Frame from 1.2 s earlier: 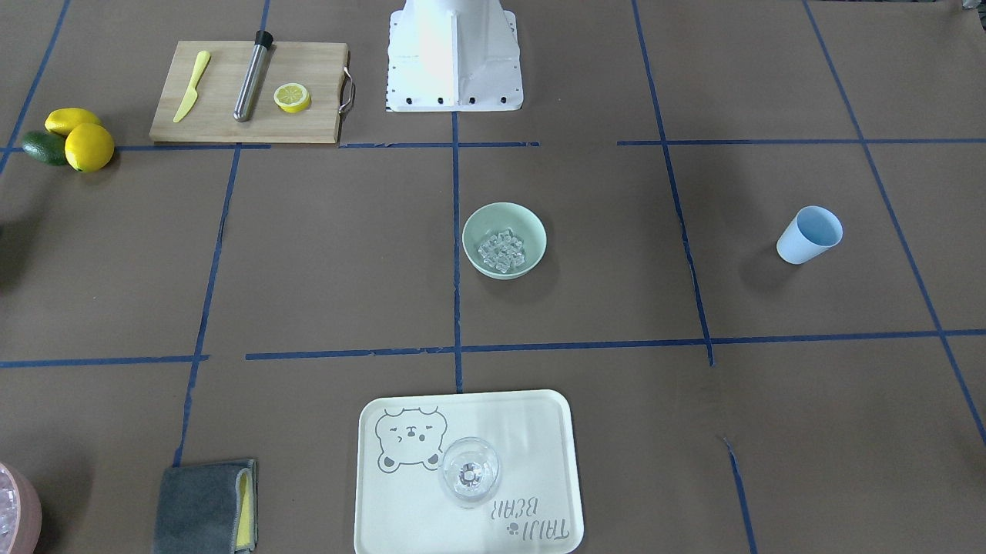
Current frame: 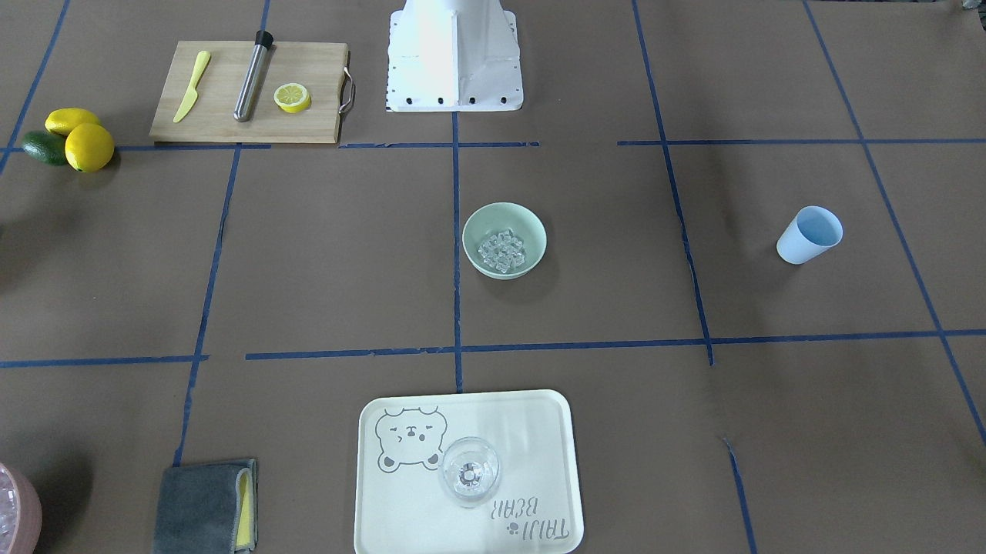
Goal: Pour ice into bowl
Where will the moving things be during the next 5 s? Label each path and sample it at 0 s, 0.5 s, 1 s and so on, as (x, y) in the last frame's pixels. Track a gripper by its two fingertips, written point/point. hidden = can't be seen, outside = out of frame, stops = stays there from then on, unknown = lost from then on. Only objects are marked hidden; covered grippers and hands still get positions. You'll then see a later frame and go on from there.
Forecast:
green bowl with ice: (504, 240) (504, 240) (504, 240) (504, 240) (504, 240) (502, 238) (495, 232) (466, 226) (316, 224) (166, 222) (121, 231)
robot's right gripper: outside (205, 223)/(138, 237) (377, 212)/(319, 217) (464, 225)/(410, 224) (486, 238)/(436, 236) (466, 243)/(456, 243) (470, 241)/(468, 241) (407, 225)/(404, 225) (234, 227)/(231, 227) (87, 226)/(84, 227) (72, 262)/(70, 262)

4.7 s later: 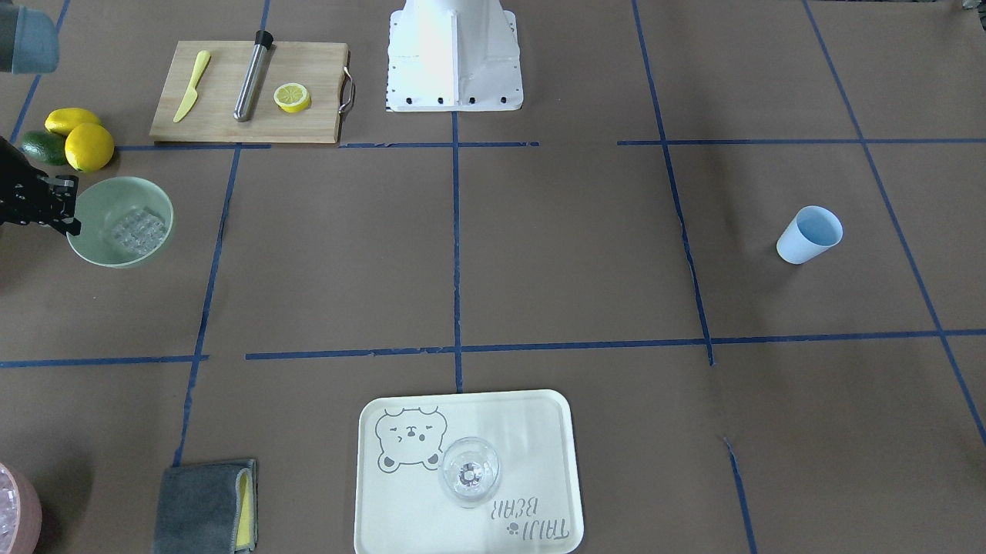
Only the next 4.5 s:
green bowl with ice: (120, 222) (122, 235) (124, 247) (125, 257) stops
robot's right gripper: (77, 234)/(74, 234) (74, 266)/(72, 267) (86, 267)/(83, 267) (100, 266)/(77, 271) (59, 266)/(2, 278) outside outside outside stops

